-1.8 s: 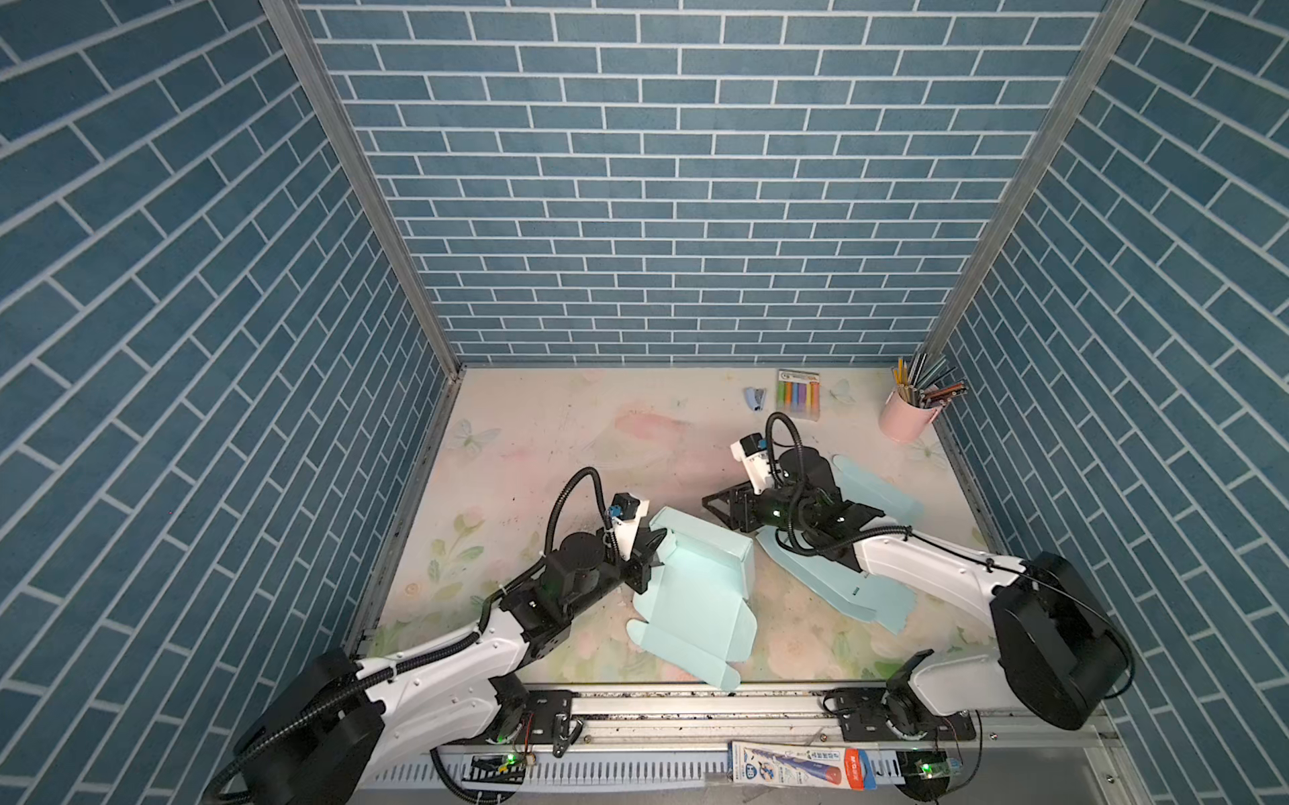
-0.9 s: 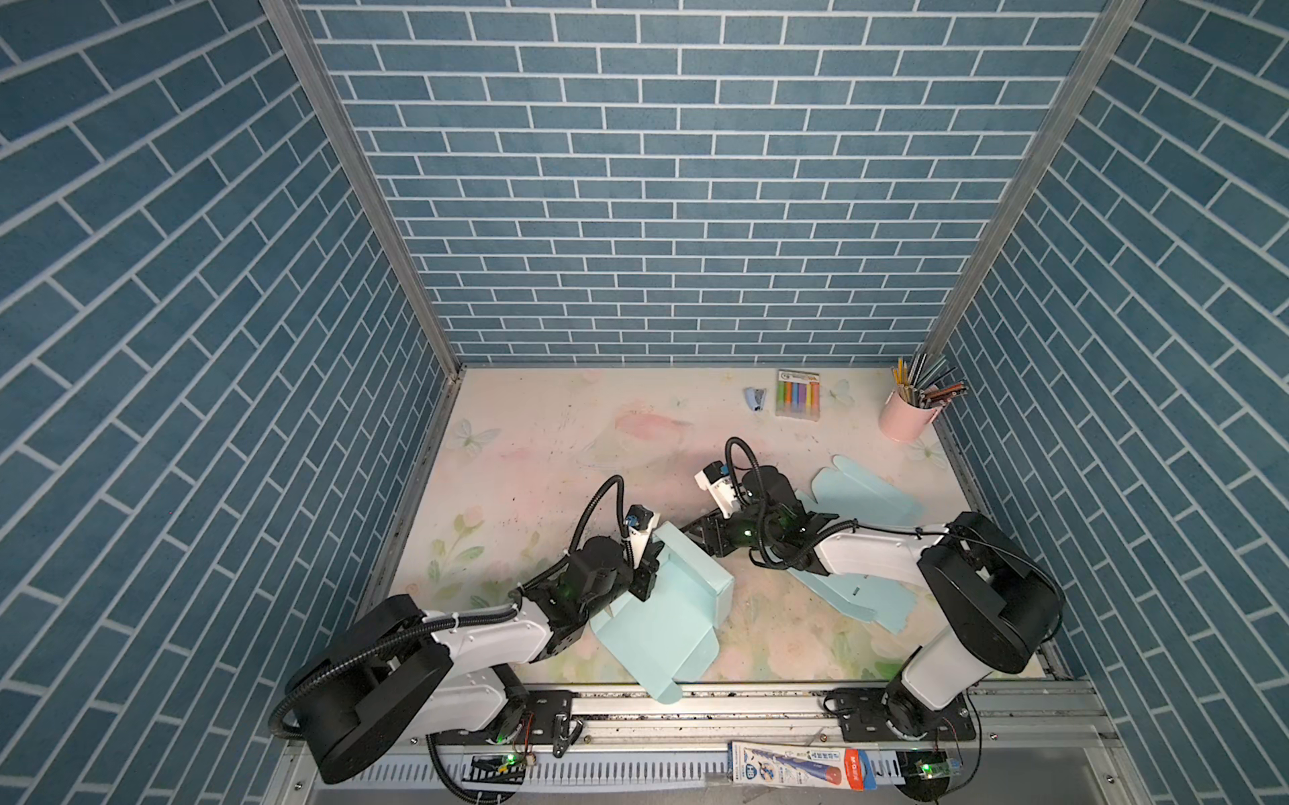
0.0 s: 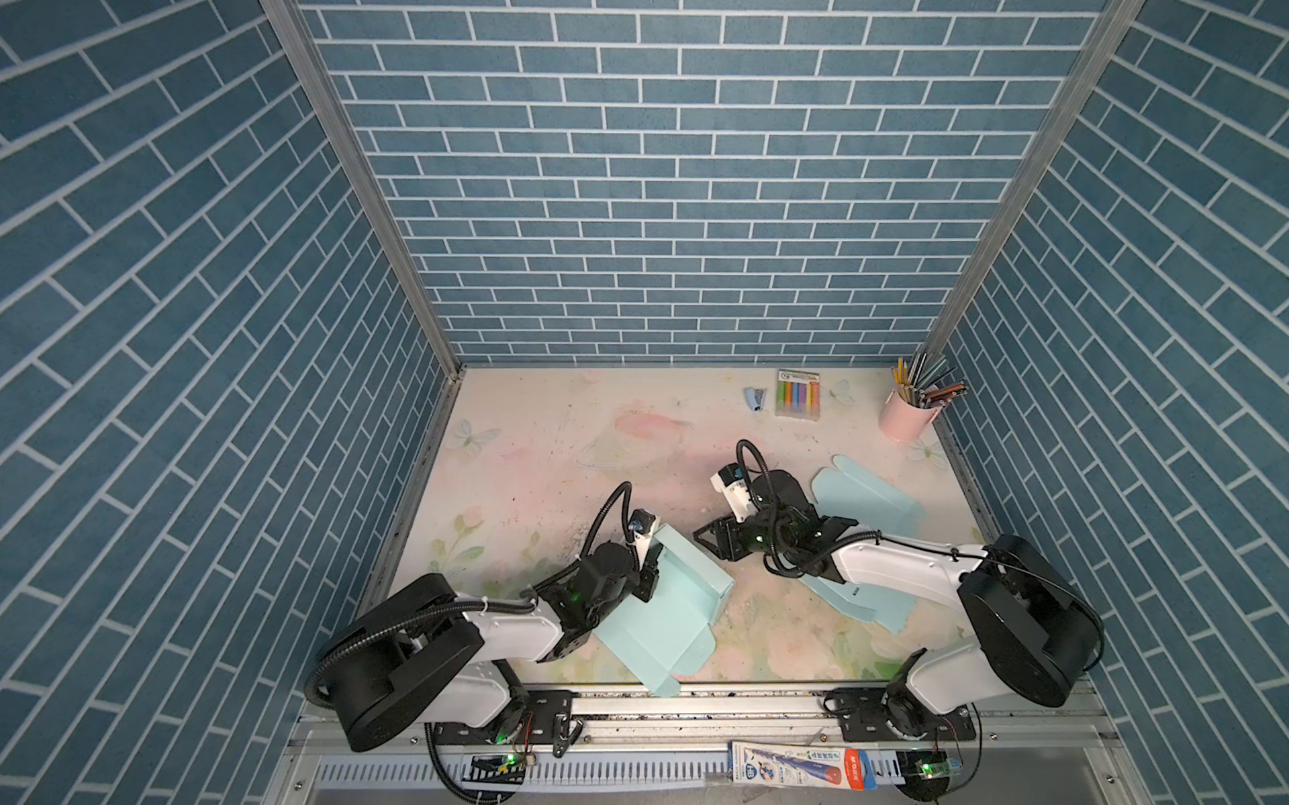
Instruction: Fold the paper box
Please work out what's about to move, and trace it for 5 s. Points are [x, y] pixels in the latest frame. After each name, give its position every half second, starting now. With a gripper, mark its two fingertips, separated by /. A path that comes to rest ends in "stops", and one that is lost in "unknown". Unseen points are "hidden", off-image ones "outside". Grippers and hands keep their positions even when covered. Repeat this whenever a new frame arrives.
robot's left gripper: [655, 542]/[662, 546] [653, 543]/[658, 547] [651, 544]/[659, 548] [648, 546]/[658, 552] [634, 547]/[655, 557] [613, 559]/[645, 567] [592, 551]/[626, 554] [572, 542]/[609, 539] [600, 551]/[629, 553] [610, 544]/[633, 547] [628, 547]/[651, 554]
robot's right gripper: [694, 536]/[710, 530] [678, 554]/[690, 548] [682, 558]/[693, 554] [695, 545]/[711, 540] [667, 548]/[695, 526] [674, 559]/[700, 537] [670, 555]/[702, 528] [662, 574]/[694, 545] [669, 567]/[693, 544] stops

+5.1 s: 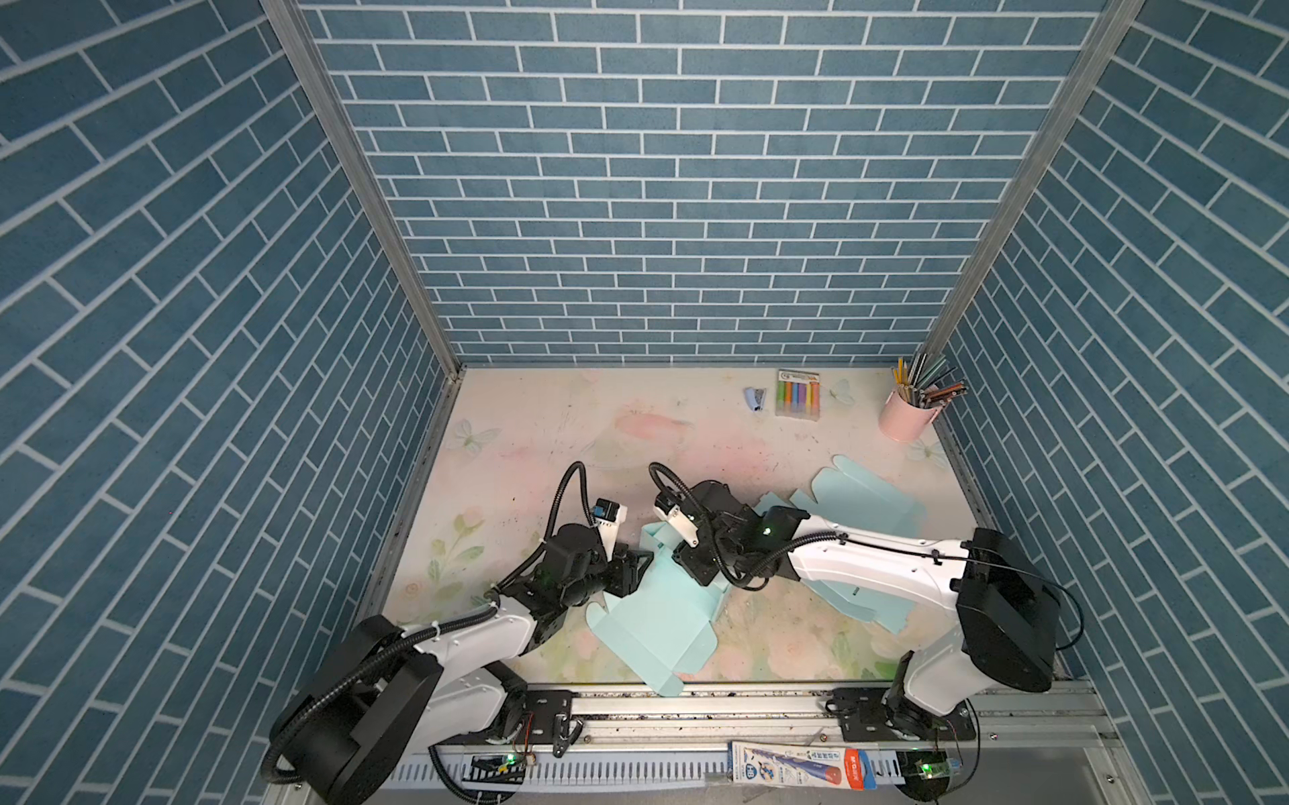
light blue paper box: [661, 608] [663, 610] [683, 602] [692, 601] [696, 603] stops
robot's left gripper: [630, 548]/[652, 557] [638, 547]/[662, 558] [630, 538]/[657, 552] [621, 501]/[646, 505] [647, 533]/[670, 544] [648, 551]/[672, 564] [647, 555]/[671, 569] [652, 549]/[677, 566] [611, 534]/[638, 543] [630, 535]/[654, 544] [649, 557]/[672, 571]
robot's right gripper: [674, 559]/[687, 543] [673, 559]/[685, 543] [698, 553]/[708, 537] [701, 549]/[709, 532] [701, 550]/[709, 532] [701, 559]/[708, 541] stops

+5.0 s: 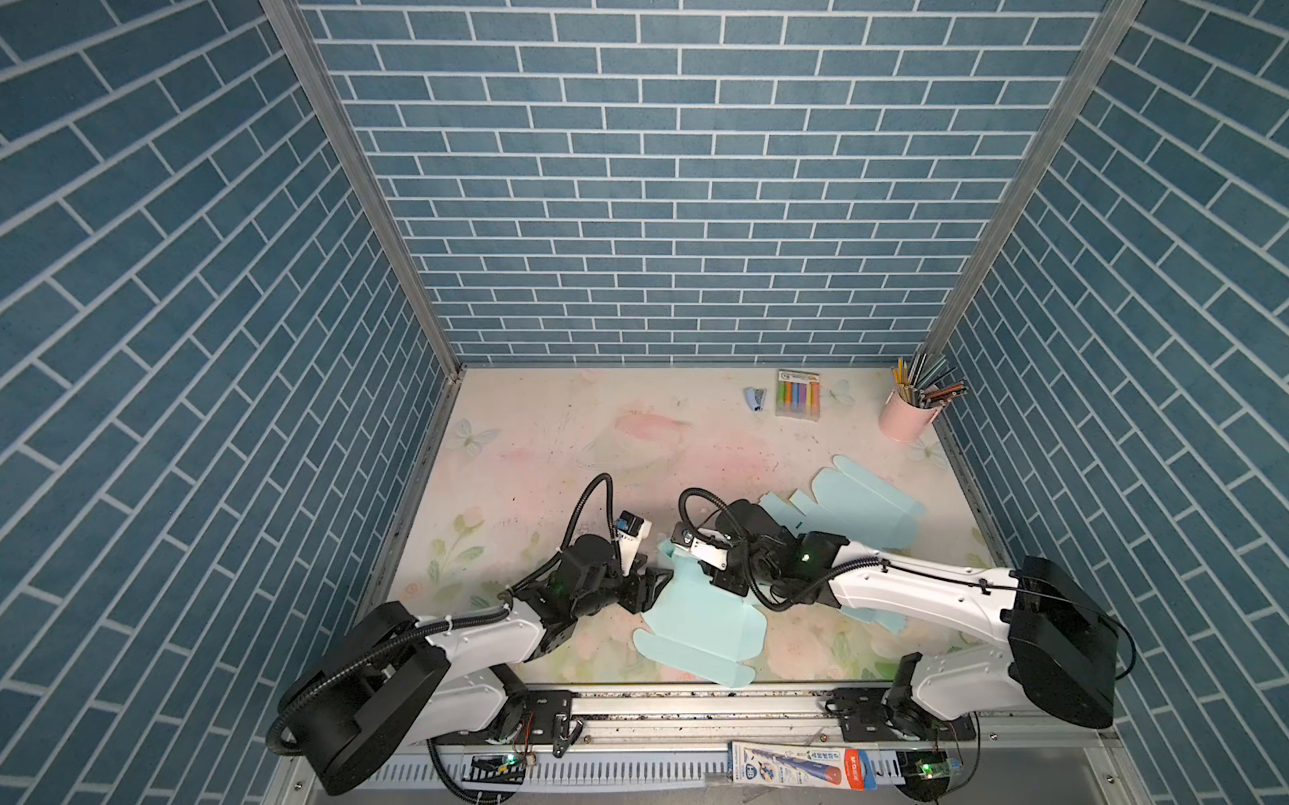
light blue paper box: [701, 612] [700, 611] [699, 610] [699, 610] [699, 610] [699, 609] [703, 604] [713, 586] [723, 569] stops
robot's left gripper: [649, 560]/[672, 575] [651, 555]/[674, 571] [618, 515]/[638, 520] [647, 547]/[665, 557] [649, 558]/[670, 572] [649, 553]/[673, 569] [622, 520]/[648, 533] [660, 487]/[679, 505] [661, 486]/[679, 504] [658, 482]/[674, 498] [668, 488]/[683, 501]
robot's right gripper: [701, 562]/[707, 543] [697, 561]/[703, 542] [698, 560]/[704, 541] [698, 560]/[703, 541] [697, 560]/[703, 541] [698, 560]/[703, 541] [705, 552]/[711, 534] [717, 521]/[723, 504] stops

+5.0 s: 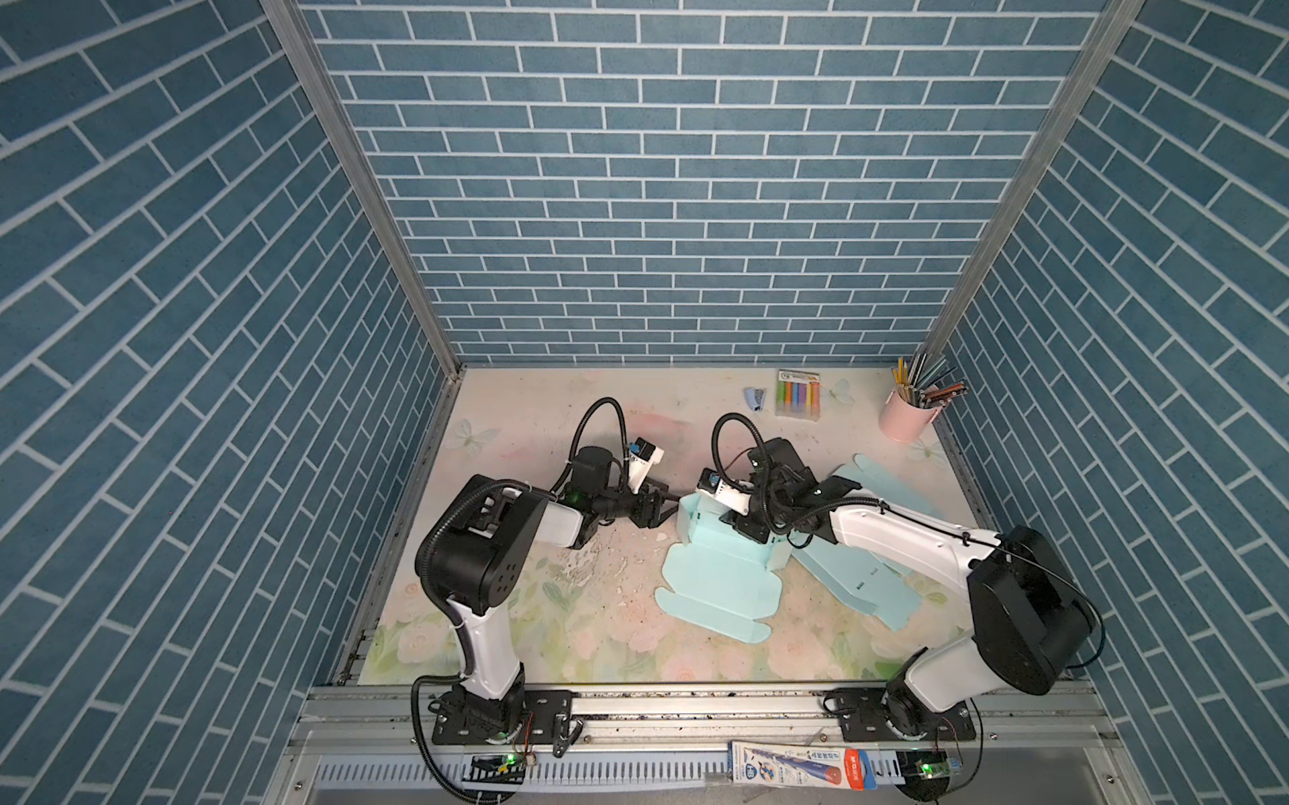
light blue paper box: [723, 568] [725, 570] [724, 570] [721, 570] [713, 572] [708, 576] [715, 577] [711, 576] [708, 579] [707, 584] [707, 589]
robot's left gripper: [668, 488]/[683, 501] [678, 510]/[694, 525] [687, 523]/[701, 538] [693, 523]/[699, 530] [696, 513]/[697, 515] [693, 517]/[694, 518] [700, 521]/[702, 522] [701, 520]/[704, 523] [702, 521]/[708, 526] [701, 522]/[707, 527] [697, 537]/[698, 538]

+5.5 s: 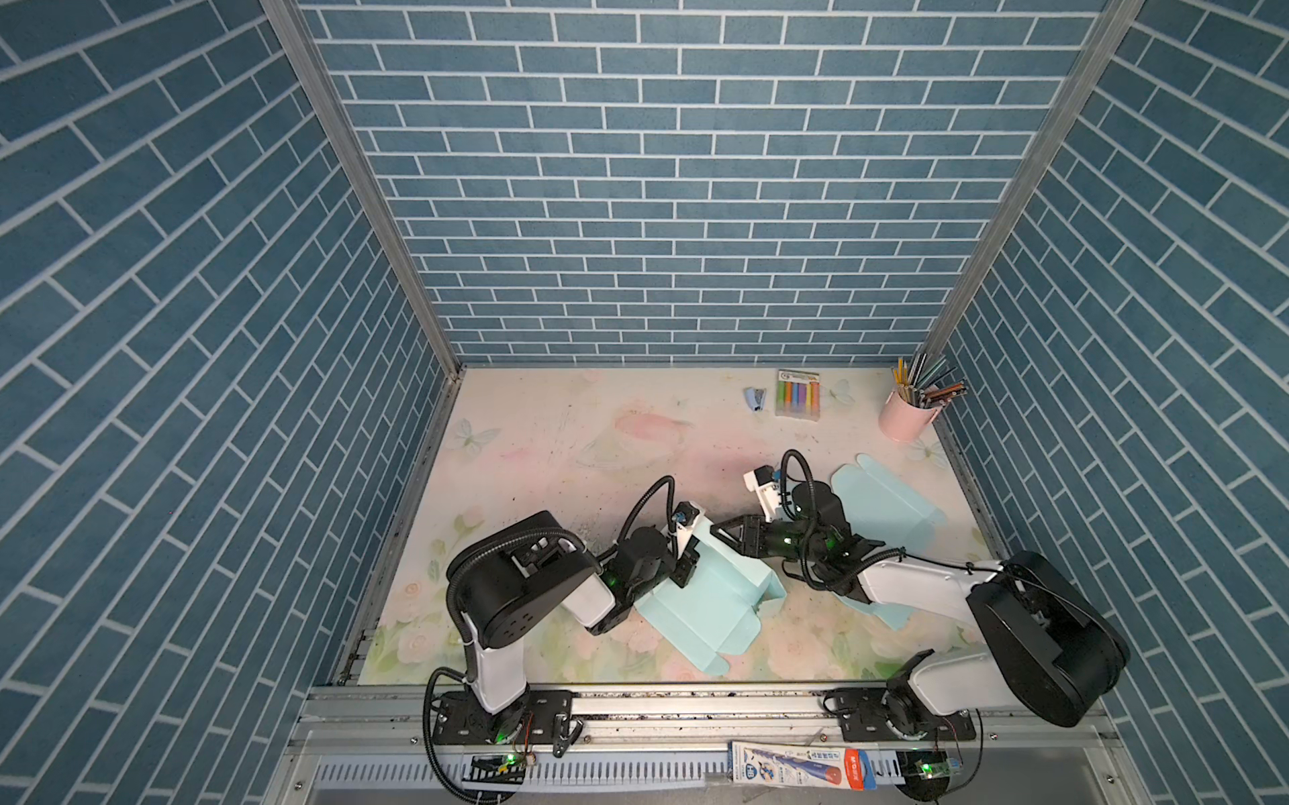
light blue paper box: [711, 592] [700, 586] [687, 566] [686, 561] [685, 556] [687, 553] [688, 543] [687, 544] [688, 548] [685, 553] [689, 573]
robot's left gripper: [700, 533]/[702, 534] [683, 531]/[685, 532] [662, 511]/[663, 512] [653, 515]/[655, 516] [645, 510]/[647, 510] [648, 511]/[650, 512] [648, 507]/[649, 507] [648, 508]/[650, 508] [650, 510]/[651, 509] [641, 511]/[643, 511] [664, 522]/[666, 522]
robot's right gripper: [712, 530]/[720, 530] [757, 506]/[776, 497] [762, 552]/[778, 540] [728, 547]/[738, 537] [714, 519]/[728, 513] [728, 504]/[734, 502] [729, 490]/[732, 489] [730, 490]/[734, 489] [729, 495]/[739, 494] [711, 518]/[747, 511] [711, 470]/[746, 459]

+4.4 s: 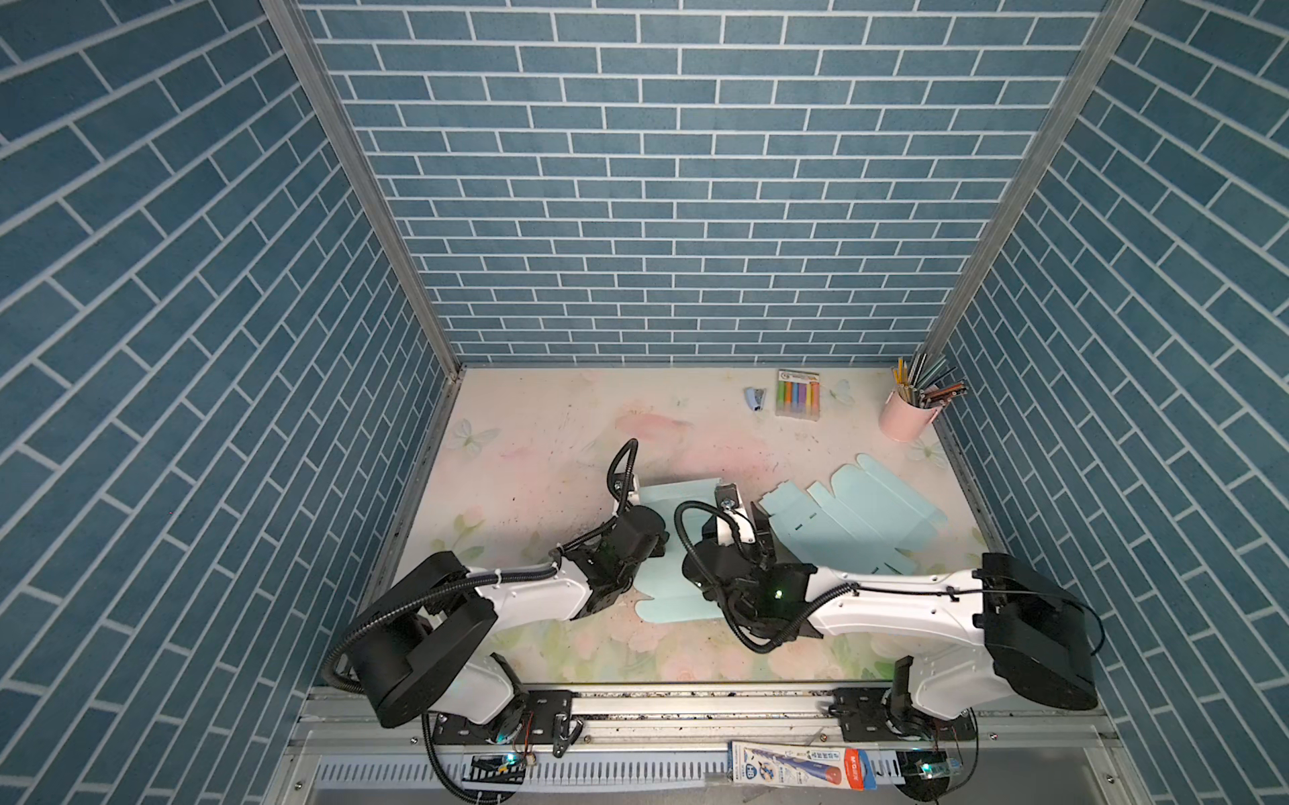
light blue paper box: [685, 549] [688, 569] [691, 588] [693, 596] [694, 596] [698, 587] [702, 572] [705, 568] [705, 568] [709, 559] [703, 553]
robot's left gripper: [644, 513]/[646, 513] [656, 516]/[658, 516] [680, 533]/[681, 534] [679, 533]/[686, 539] [667, 532]/[693, 551] [646, 556]/[677, 573] [605, 545]/[639, 546] [608, 579]/[645, 571] [634, 605]/[663, 590] [662, 582]/[672, 575] [654, 571]/[654, 571]
robot's right gripper: [717, 511]/[751, 505] [721, 470]/[758, 461] [698, 532]/[725, 518] [696, 542]/[723, 528] [703, 543]/[734, 525] [725, 536]/[754, 522] [743, 525]/[768, 517] [749, 530]/[772, 524] stops

